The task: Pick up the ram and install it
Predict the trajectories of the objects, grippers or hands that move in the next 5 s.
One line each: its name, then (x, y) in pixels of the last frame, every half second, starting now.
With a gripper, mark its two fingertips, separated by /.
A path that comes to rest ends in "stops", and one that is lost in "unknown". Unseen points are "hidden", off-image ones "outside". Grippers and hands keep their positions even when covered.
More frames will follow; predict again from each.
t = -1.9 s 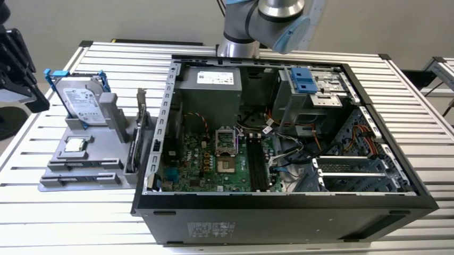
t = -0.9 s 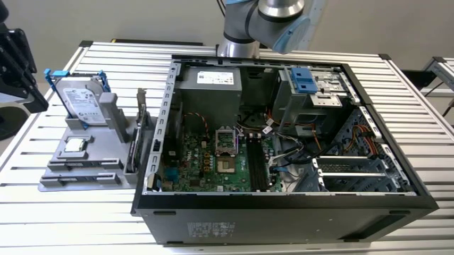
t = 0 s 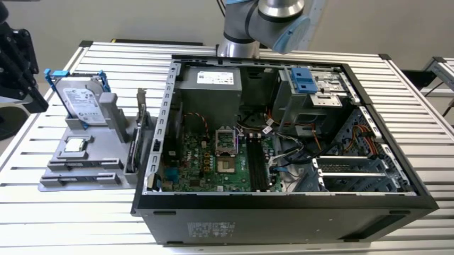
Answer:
gripper: (39, 110)/(39, 110) (38, 111)/(38, 111) (38, 111)/(38, 111) (34, 111)/(34, 111) (32, 111)/(32, 111) (8, 127)/(42, 85) (8, 127)/(41, 85) (8, 127)/(41, 85) (8, 127)/(41, 85) (9, 129)/(42, 87) (11, 131)/(44, 89)

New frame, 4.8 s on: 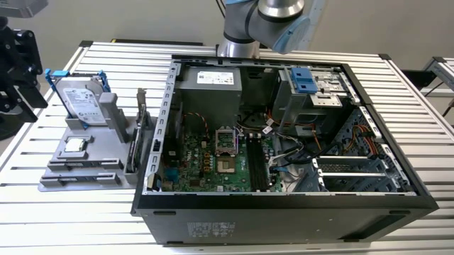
gripper: (10, 130)/(43, 88) (13, 133)/(45, 90) (15, 135)/(47, 93) (16, 137)/(48, 95) (18, 139)/(49, 97) (20, 140)/(50, 99) (22, 142)/(52, 100) (23, 144)/(53, 102) (25, 145)/(54, 104) (26, 147)/(55, 106) (28, 148)/(56, 107)

